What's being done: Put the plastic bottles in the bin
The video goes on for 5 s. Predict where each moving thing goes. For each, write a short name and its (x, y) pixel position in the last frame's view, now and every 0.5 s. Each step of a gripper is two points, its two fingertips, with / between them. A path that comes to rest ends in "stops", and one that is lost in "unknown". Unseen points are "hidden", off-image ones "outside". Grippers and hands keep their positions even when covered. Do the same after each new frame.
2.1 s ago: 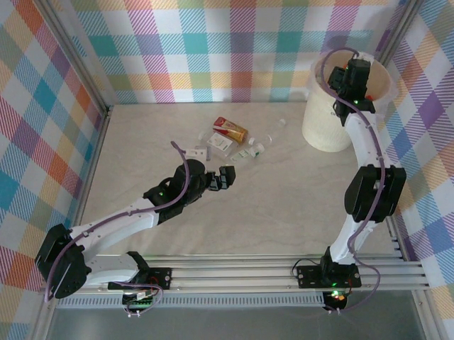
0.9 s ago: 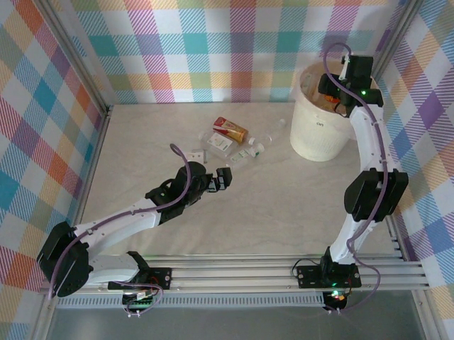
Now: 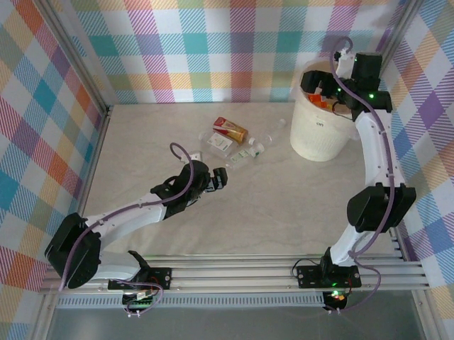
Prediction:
clear bottle with green and white label: (244, 155) (244, 155) (244, 155) (244, 155) (248, 157) (253, 159) (257, 153) (260, 140) (263, 128) (292, 96) (332, 73)
robot's left gripper: (197, 173)/(221, 168) (195, 175)/(217, 166) (193, 176)/(214, 165) (191, 176)/(212, 165) (189, 176)/(210, 165) (190, 177)/(211, 166) (197, 177)/(218, 168) (219, 169)/(236, 164) (226, 162)/(243, 158) (226, 161)/(242, 156) (223, 160)/(240, 155)
robot's right gripper: (307, 77)/(331, 81) (263, 107)/(285, 104) (254, 141)/(276, 149) (238, 149)/(259, 158) (247, 167)/(269, 174) (251, 166)/(271, 169) (251, 165)/(264, 165) (254, 161)/(268, 158) (260, 148)/(274, 144) (291, 104)/(307, 101) (332, 84)/(348, 84)

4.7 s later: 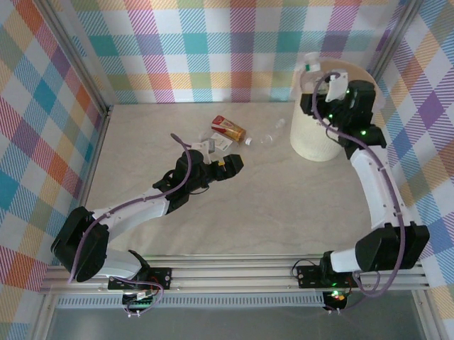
clear bottle with green and white label: (311, 79) (346, 69) (342, 76) (332, 89) stops
square clear bottle with white label: (219, 143) (219, 143) (219, 143) (219, 143) (219, 143) (219, 143) (219, 143) (219, 143) (219, 144) (217, 150) (212, 161)
robot's left gripper: (225, 161)/(242, 156) (218, 161)/(235, 157) (210, 163)/(228, 158) (209, 164)/(227, 158) (207, 170)/(226, 162) (200, 173)/(219, 162) (198, 167)/(218, 155) (213, 141)/(232, 133) (223, 131)/(242, 125) (219, 138)/(238, 131) (211, 156)/(231, 150)
robot's right gripper: (309, 92)/(324, 91) (342, 82)/(357, 81) (341, 84)/(364, 78) (346, 75)/(375, 72) (333, 75)/(358, 79) (285, 108)/(306, 107) (275, 129)/(294, 130) (277, 132)/(296, 132) (277, 134)/(297, 133) stops

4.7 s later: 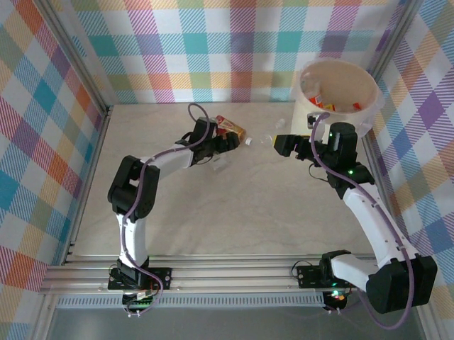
square clear bottle with white label: (215, 154) (210, 166) (205, 177) (203, 181) (202, 180) (204, 176) (215, 166) (224, 157) (227, 154) (233, 151) (252, 140)
robot's left gripper: (216, 144)/(235, 137) (204, 169)/(226, 163) (187, 181)/(210, 172) (190, 176)/(212, 166) (186, 175)/(207, 164) (190, 171)/(206, 162) (205, 154)/(220, 145) (217, 145)/(230, 135) (220, 144)/(232, 134) (221, 146)/(235, 135) (217, 138)/(232, 130)
robot's right gripper: (277, 135)/(297, 135) (275, 135)/(294, 137) (274, 134)/(292, 135) (274, 134)/(293, 136) (275, 134)/(294, 135) (276, 135)/(295, 136) (259, 151)/(277, 149) (230, 165)/(248, 159) (224, 161)/(237, 158) (229, 162)/(240, 159) (249, 155)/(261, 153)

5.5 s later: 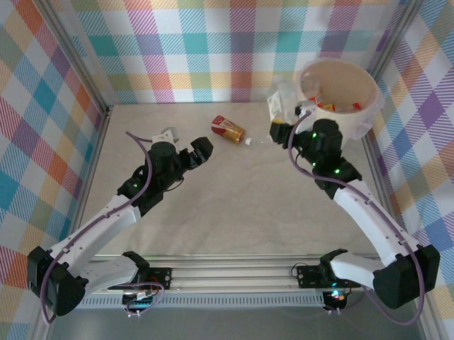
square clear bottle with white label: (282, 103) (320, 85) (356, 70) (346, 81) (336, 86) stops
robot's left gripper: (188, 149)/(207, 137) (183, 155)/(202, 143) (175, 158)/(194, 146) (173, 161)/(193, 148) (174, 162)/(193, 149) (183, 165)/(202, 153) (190, 164)/(208, 153) (190, 166)/(207, 155) (187, 167)/(206, 155) (186, 167)/(205, 156) (200, 166)/(217, 159)
robot's right gripper: (278, 117)/(292, 115) (312, 85)/(327, 86) (347, 80)/(363, 81) (349, 82)/(377, 77) (342, 76)/(372, 76) (301, 86)/(326, 89) (261, 118)/(283, 125) (262, 129)/(279, 144) (265, 131)/(276, 150) (266, 125)/(273, 141) (269, 133)/(277, 143)

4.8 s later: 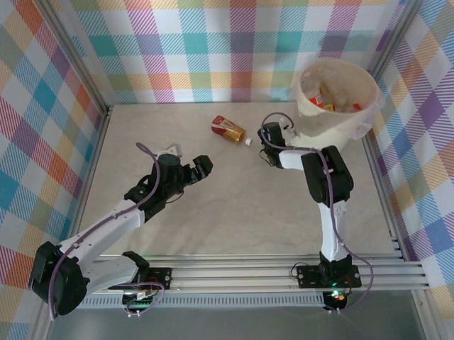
clear unlabelled bottle with white cap: hidden hidden hidden (292, 103) (333, 78) (361, 77) (349, 88) (343, 95) stops
robot's left gripper: (189, 167)/(207, 157) (209, 166)/(226, 159) (216, 163)/(233, 156) (223, 161)/(240, 154) (223, 162)/(241, 154) (222, 162)/(240, 154) (219, 160)/(237, 153) (210, 165)/(229, 156) (189, 170)/(207, 157) (183, 172)/(201, 158) (185, 171)/(203, 158)
robot's right gripper: (269, 129)/(275, 140) (270, 135)/(280, 143) (270, 136)/(283, 137) (293, 114)/(310, 110) (333, 94)/(351, 93) (359, 91)/(375, 94) (361, 85)/(383, 88) (337, 87)/(364, 90) (254, 113)/(274, 104) (237, 128)/(255, 117) (225, 135)/(240, 121)

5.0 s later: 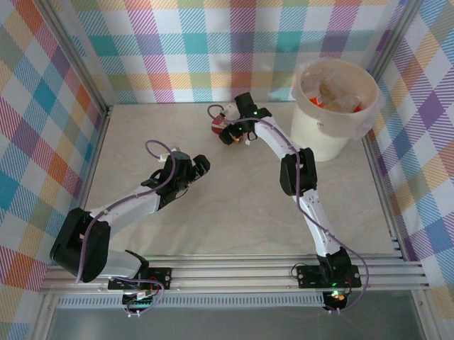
amber bottle with red and gold label: (230, 130) (227, 132) (240, 131) (270, 111) (318, 90) (354, 80) (349, 91) (344, 94) stops
robot's left gripper: (185, 171)/(203, 158) (189, 169)/(207, 157) (201, 165)/(218, 157) (216, 159)/(232, 153) (225, 155)/(239, 148) (223, 156)/(238, 150) (217, 154)/(235, 152) (183, 155)/(206, 149) (131, 165)/(157, 154) (127, 182)/(151, 173) (136, 169)/(160, 163)
robot's right gripper: (225, 135)/(240, 121) (227, 136)/(236, 128) (238, 131)/(249, 123) (257, 121)/(271, 113) (322, 83)/(338, 84) (357, 73)/(367, 84) (360, 67)/(372, 91) (357, 87)/(375, 107) (332, 139)/(353, 152) (314, 165)/(337, 173) (302, 168)/(325, 169)

